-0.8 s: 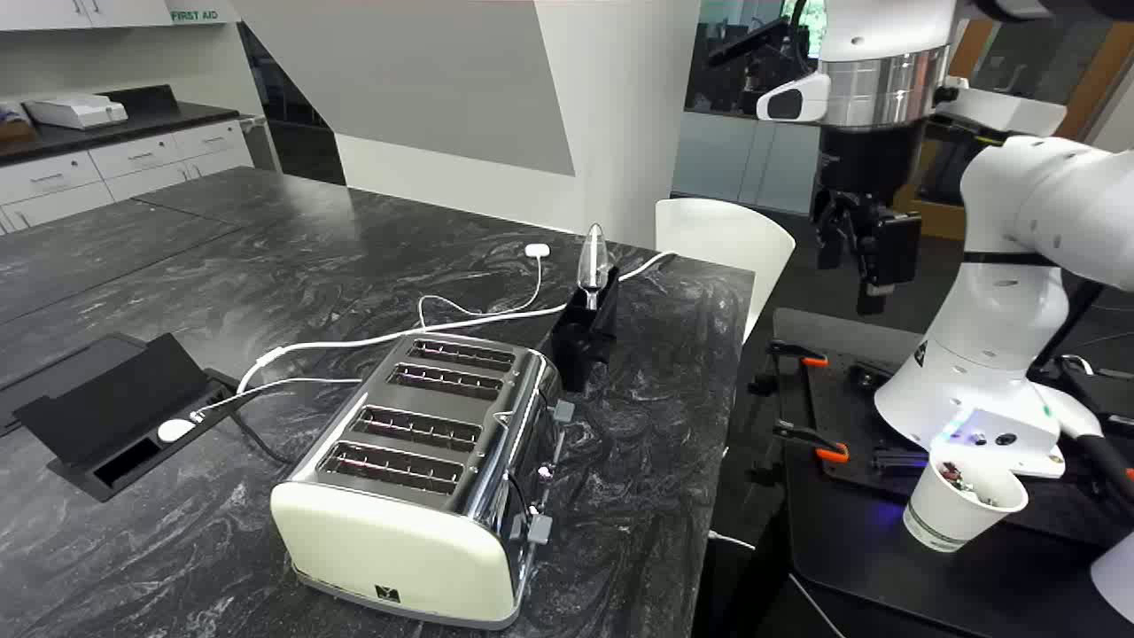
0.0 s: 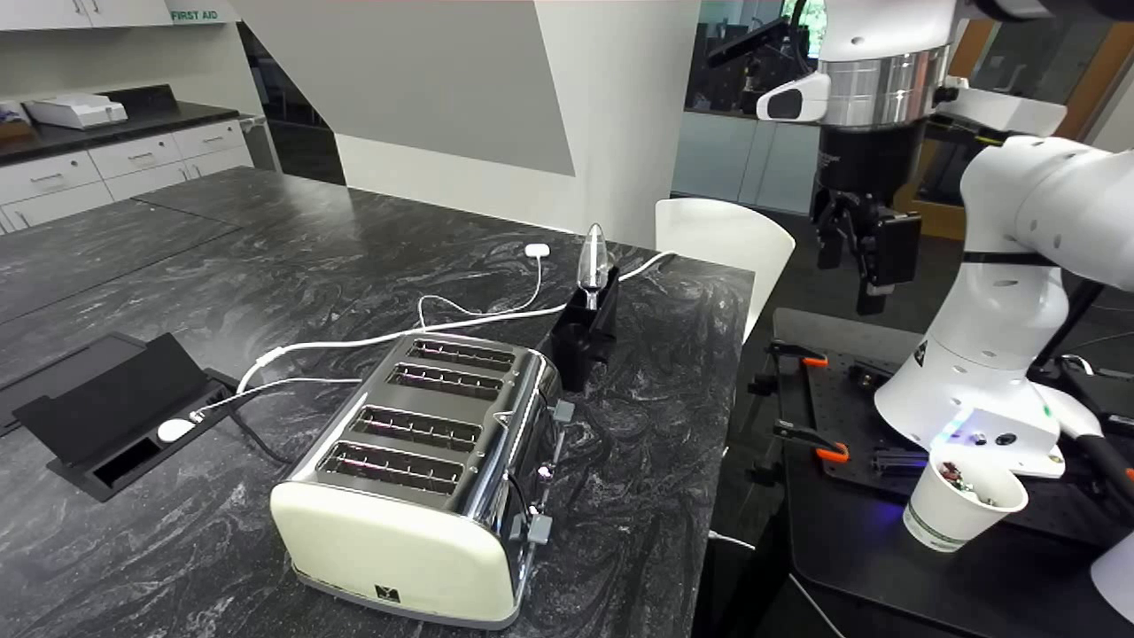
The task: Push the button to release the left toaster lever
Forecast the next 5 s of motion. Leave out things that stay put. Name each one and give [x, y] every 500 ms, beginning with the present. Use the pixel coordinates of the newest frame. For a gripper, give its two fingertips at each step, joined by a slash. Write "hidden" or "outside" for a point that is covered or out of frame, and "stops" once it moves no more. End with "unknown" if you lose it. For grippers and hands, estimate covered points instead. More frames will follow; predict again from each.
gripper: [825, 270]/[864, 311] [774, 276]/[817, 328] [668, 346]/[726, 412] [622, 441]/[691, 508] [617, 467]/[687, 527] [604, 527]/[631, 548] [593, 575]/[594, 576] [605, 597]/[606, 598] [599, 592]/[599, 593] [568, 577]/[569, 578] [565, 577]/[565, 578]

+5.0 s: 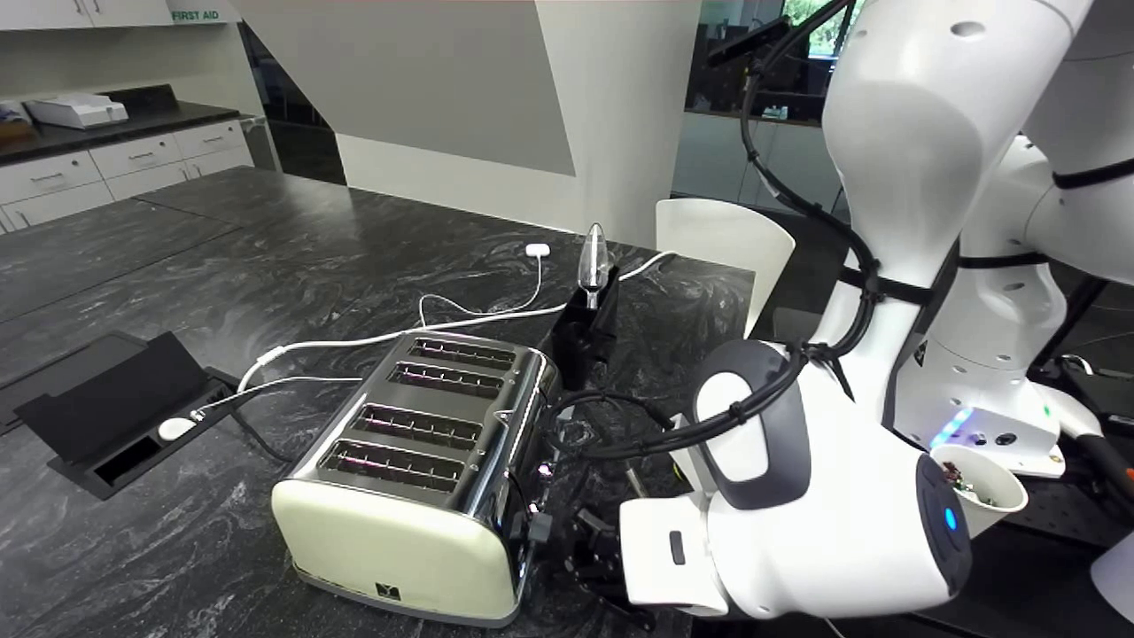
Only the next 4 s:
gray toaster lever: [539, 528] [539, 528] [539, 528] [539, 524] [539, 512] [539, 500] stops
gripper: [565, 577]/[565, 578] [554, 580]/[554, 581] [544, 578]/[544, 578] [538, 576]/[538, 576] [533, 573]/[534, 574] [533, 574]/[533, 575] [548, 583]/[548, 583] [634, 570]/[635, 571] [664, 500]/[664, 500]

